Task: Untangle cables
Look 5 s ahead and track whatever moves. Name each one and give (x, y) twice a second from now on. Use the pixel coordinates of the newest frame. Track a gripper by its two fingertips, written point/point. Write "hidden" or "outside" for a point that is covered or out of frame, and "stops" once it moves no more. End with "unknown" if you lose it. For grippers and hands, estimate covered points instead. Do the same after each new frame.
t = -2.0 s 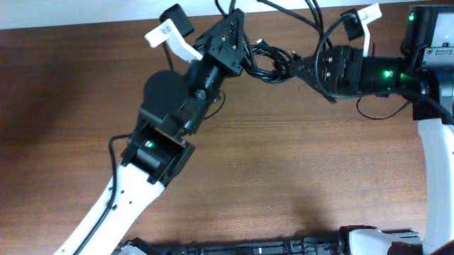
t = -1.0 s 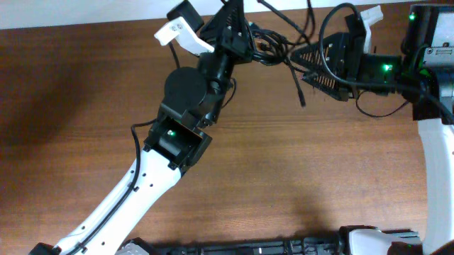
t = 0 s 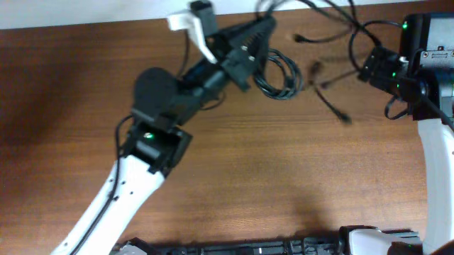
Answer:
thick black cable: (302, 41) (250, 37) (241, 39) (274, 44) (290, 48) (295, 52) (298, 56) (307, 54) (318, 50) stops
thin black cable: (287, 76) (233, 65) (233, 71) (267, 77) (280, 83) (286, 92) (284, 95) (292, 90) (303, 83) stops
robot's left gripper: (264, 17)/(265, 18) (210, 1)/(211, 1) (203, 1)/(204, 1) (240, 8)/(241, 7) (264, 15)/(265, 15) (280, 23)/(280, 23) (273, 21)/(281, 20) (212, 43)/(240, 28) (219, 47)/(245, 44) (271, 56)/(294, 65) (277, 61)/(298, 64)
robot's right gripper: (376, 68)/(421, 87) (385, 75)/(432, 93) (300, 85)/(327, 88) (292, 85)/(299, 85) (293, 70)/(301, 72) (295, 72)/(297, 73) (296, 73)/(296, 73) (322, 62)/(322, 62) (334, 58)/(334, 58) (329, 60)/(329, 60) (324, 57)/(324, 57)

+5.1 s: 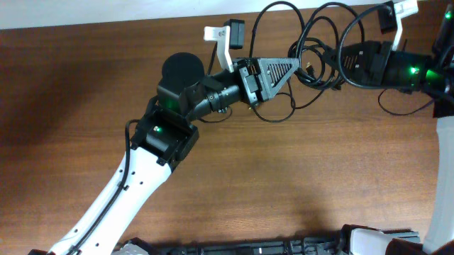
thick black cable: (317, 47) (312, 44) (307, 42) (304, 40) (304, 43) (305, 46) (317, 60) (312, 62) (306, 52) (301, 45) (287, 50)
thin black cable: (301, 79) (297, 76) (293, 72) (289, 70) (289, 73) (288, 76) (292, 89) (291, 93) (289, 89) (286, 81) (280, 81)
robot's left gripper: (278, 61)/(296, 63) (285, 63)/(295, 62) (288, 61)/(289, 60) (285, 47)/(286, 46) (285, 47)/(285, 47) (283, 49)/(284, 49) (248, 31)/(249, 30) (256, 56)/(264, 48) (281, 77)/(293, 67) (278, 72)/(286, 52) (282, 66)/(286, 54)
robot's right gripper: (324, 57)/(324, 57) (315, 58)/(315, 58) (314, 58)/(316, 58) (306, 59)/(313, 60) (308, 59)/(309, 59) (317, 62)/(317, 62) (336, 63)/(336, 63) (327, 56)/(328, 56) (322, 43)/(322, 43) (316, 34)/(316, 34) (302, 42)/(302, 42)

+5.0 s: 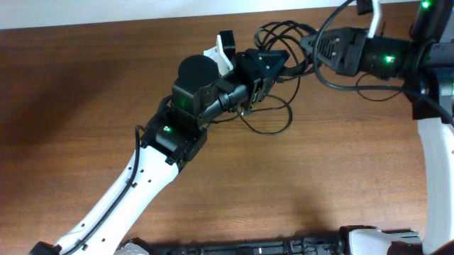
thick black cable: (287, 50) (284, 52) (285, 47) (285, 46) (283, 44) (279, 45) (271, 48) (256, 59) (247, 62) (244, 54) (243, 56)
thin black cable: (280, 81) (270, 85) (270, 82) (270, 82) (268, 81) (265, 80) (262, 82) (258, 94) (257, 99) (250, 90) (248, 90)
robot's left gripper: (282, 66)/(286, 54) (280, 66)/(286, 53) (282, 63)/(284, 56) (282, 63)/(284, 58) (283, 58)/(283, 56) (279, 56)/(279, 55) (253, 60)/(253, 60) (246, 70)/(246, 70) (246, 69)/(246, 69) (242, 51)/(242, 51) (259, 45)/(259, 45)
robot's right gripper: (302, 42)/(302, 42) (302, 44)/(302, 44) (305, 42)/(305, 42) (307, 41)/(307, 41) (311, 40)/(311, 40) (311, 46)/(311, 46) (305, 50)/(305, 50) (303, 50)/(315, 47) (294, 56)/(309, 49) (290, 65)/(300, 55) (273, 86)/(285, 64)

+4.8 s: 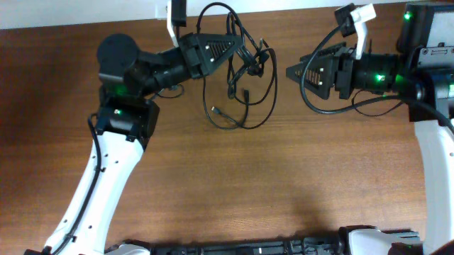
thick black cable: (240, 51) (249, 62) (257, 72) (266, 71) (272, 71) (264, 71) (264, 73) (264, 75) (265, 76) (266, 76) (263, 79)
thin black cable: (244, 86) (253, 95) (260, 102) (265, 100) stops
robot's left gripper: (241, 41)/(241, 41) (272, 50)/(272, 50) (270, 47)/(271, 45) (262, 72)/(275, 58) (248, 85)/(266, 70) (247, 78)/(264, 66) (210, 114)/(236, 103) (168, 116)/(198, 102) (208, 86)/(239, 75) (242, 85)/(263, 75) (244, 89)/(258, 69)
robot's right gripper: (288, 72)/(299, 62) (269, 82)/(282, 61) (274, 72)/(274, 72) (281, 53)/(282, 53) (279, 51)/(279, 51) (274, 53)/(274, 53) (271, 46)/(271, 46) (271, 44)/(271, 44) (276, 51)/(276, 51) (274, 51)/(274, 51) (268, 58)/(268, 58)

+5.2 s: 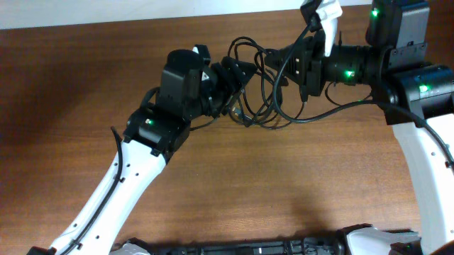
thick black cable: (261, 81) (257, 84) (259, 86) (261, 84) (271, 80) (269, 81) (255, 98) (255, 96) (255, 96) (255, 96) (256, 92)
thin black cable: (265, 101) (262, 102) (264, 104) (265, 104) (272, 102) (276, 102) (264, 112) stops
robot's left gripper: (242, 87)/(254, 67) (236, 76)/(246, 60) (246, 79)/(254, 66) (254, 73)/(254, 73) (259, 49)/(259, 49) (209, 38)/(209, 38) (194, 91)/(206, 76) (179, 102)/(202, 82) (169, 98)/(199, 88) stops
robot's right gripper: (267, 59)/(267, 59) (261, 66)/(261, 66) (258, 68)/(258, 68) (259, 67)/(259, 67) (289, 60)/(289, 60) (303, 64)/(303, 64) (289, 49)/(298, 45) (294, 52)/(323, 49) (284, 67)/(306, 73) (279, 81)/(294, 85) (270, 81)/(270, 81)

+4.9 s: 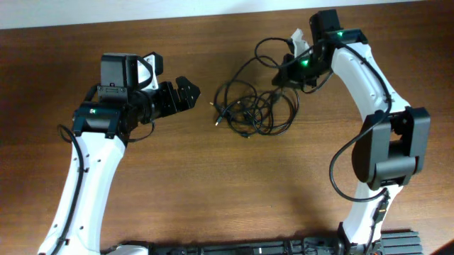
thick black cable: (254, 94) (265, 85) (280, 64) (306, 53) (315, 51) (355, 46) (426, 138) hidden hidden hidden hidden
thin black cable: (261, 112) (272, 111) (282, 122) (288, 128) (288, 133) (287, 137) stops
robot's right gripper: (274, 82)/(275, 82) (267, 66)/(267, 66) (313, 11)/(313, 11) outside outside outside outside outside outside (425, 90)/(451, 117) (322, 113)/(348, 104)

